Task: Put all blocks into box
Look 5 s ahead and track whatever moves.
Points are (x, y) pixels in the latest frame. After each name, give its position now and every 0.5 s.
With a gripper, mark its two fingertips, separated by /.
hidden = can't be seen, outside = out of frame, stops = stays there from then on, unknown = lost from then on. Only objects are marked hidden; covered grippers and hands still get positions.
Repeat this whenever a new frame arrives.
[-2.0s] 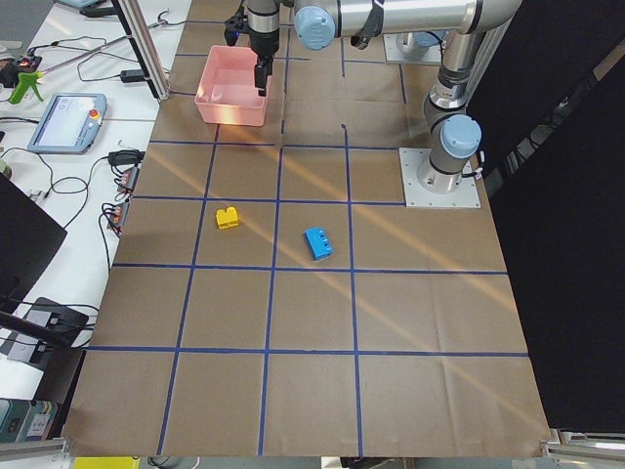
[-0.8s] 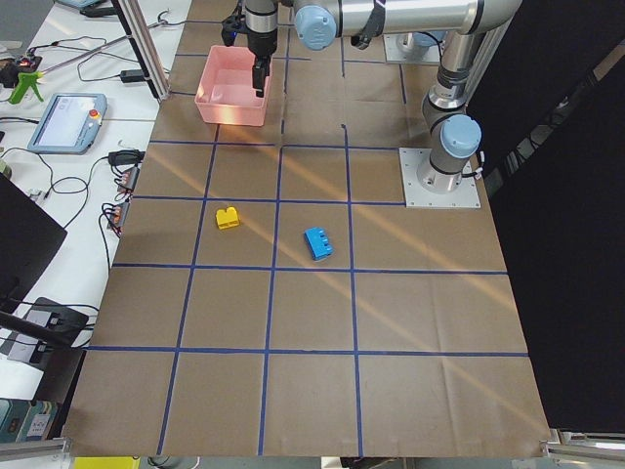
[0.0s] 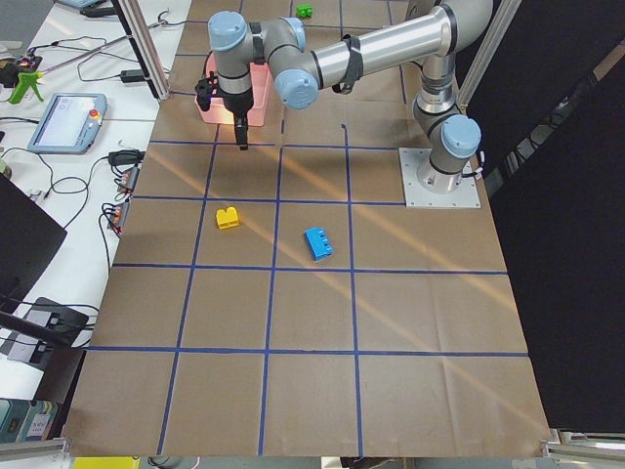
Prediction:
yellow block: (228, 218) (228, 218) (228, 218) (228, 218) (227, 218) (224, 206) (220, 188) (229, 110) (237, 97) (241, 97) (243, 102)
red block: hidden (255, 43) (255, 43) (255, 43) (255, 43) (255, 43) (255, 43) hidden hidden hidden (267, 0)
robot's left gripper: (240, 157)/(240, 134) (226, 195)/(225, 173) (227, 219)/(225, 197) (228, 227)/(226, 206) (229, 226)/(228, 211) (225, 217)/(226, 202) (215, 158)/(220, 145) (226, 112)/(233, 102) (237, 98)/(244, 89) (241, 110)/(245, 100) (240, 111)/(247, 97)
robot's right gripper: outside outside (256, 4)/outside (254, 29)/(255, 17) (253, 43)/(255, 31) (253, 47)/(255, 35) (253, 47)/(254, 39) (252, 45)/(253, 40) (251, 29)/(252, 24) (261, 7)/(262, 2) (264, 4)/outside

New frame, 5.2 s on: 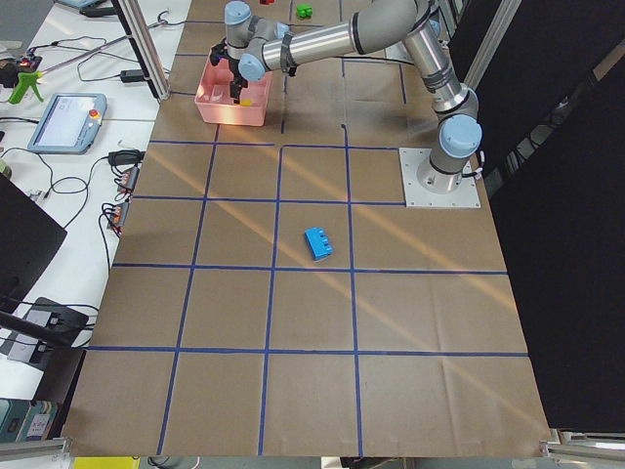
blue block: (317, 243) (317, 243) (317, 243) (317, 243) (317, 243) (317, 243) (318, 244) (319, 244) (321, 245) (312, 237) (289, 211)
red block: (267, 0) hidden hidden hidden hidden hidden (258, 80) stops
robot's left gripper: (238, 106)/(245, 91) (239, 90)/(245, 73) (245, 123)/(252, 103) (263, 173)/(279, 152) (291, 215)/(313, 196) (309, 238)/(330, 222) (309, 247)/(330, 233) (311, 251)/(332, 237) (314, 250)/(329, 241) (308, 247)/(323, 237) (269, 204)/(286, 195)
robot's right gripper: (264, 4)/outside (264, 6)/(265, 1) (261, 24)/(263, 19) (258, 58)/(259, 52) (257, 75)/(259, 70) (257, 80)/(259, 75) (253, 80)/(255, 72) (248, 66)/(253, 53) (249, 26)/(253, 13) outside outside

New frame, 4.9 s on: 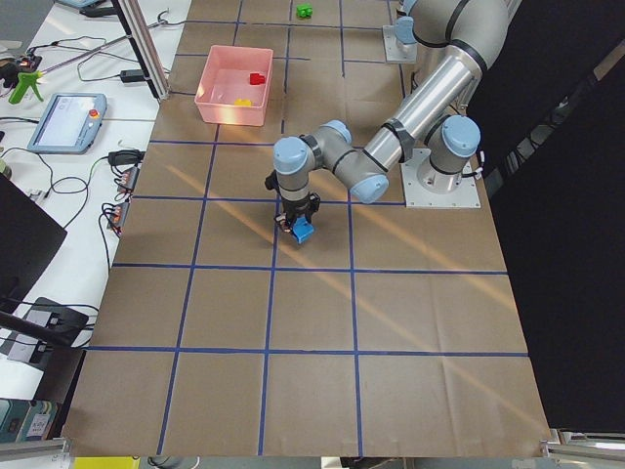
blue block: (300, 228) (259, 164) (231, 117) (231, 104) (231, 92) stops
robot's left gripper: (280, 218)/(296, 208) (241, 163)/(258, 155) (220, 115)/(235, 109) (217, 91)/(232, 87) (225, 92)/(239, 88) (230, 96)/(244, 92) (225, 93)/(247, 87) (229, 81)/(252, 72) (243, 72)/(266, 60) (268, 74)/(282, 56) (296, 76)/(300, 57)
robot's right gripper: outside outside (309, 0)/outside (307, 8)/outside (309, 14)/(301, 5) (309, 16)/(301, 8) (309, 17)/(302, 9) (308, 16)/(302, 11) (302, 8)/(297, 1) outside outside

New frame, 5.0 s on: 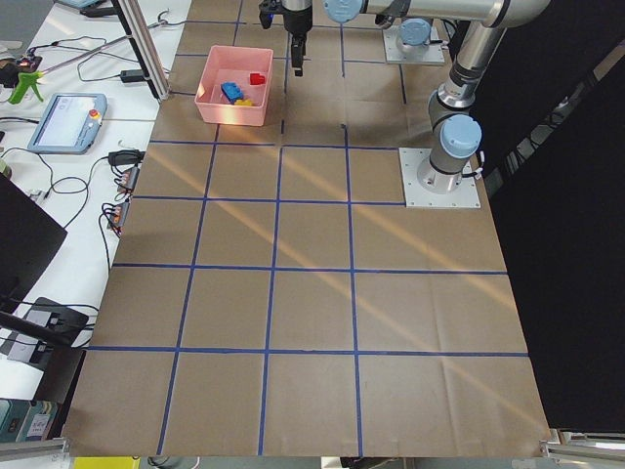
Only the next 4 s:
green block: hidden hidden hidden (233, 58) (234, 70) (234, 75) stops
robot's right gripper: outside (250, 8)/outside (234, 40)/(234, 31) (234, 68)/(236, 59) (235, 78)/(237, 69) (234, 79)/(237, 68) (232, 69)/(236, 56) (240, 34)/(243, 20) outside

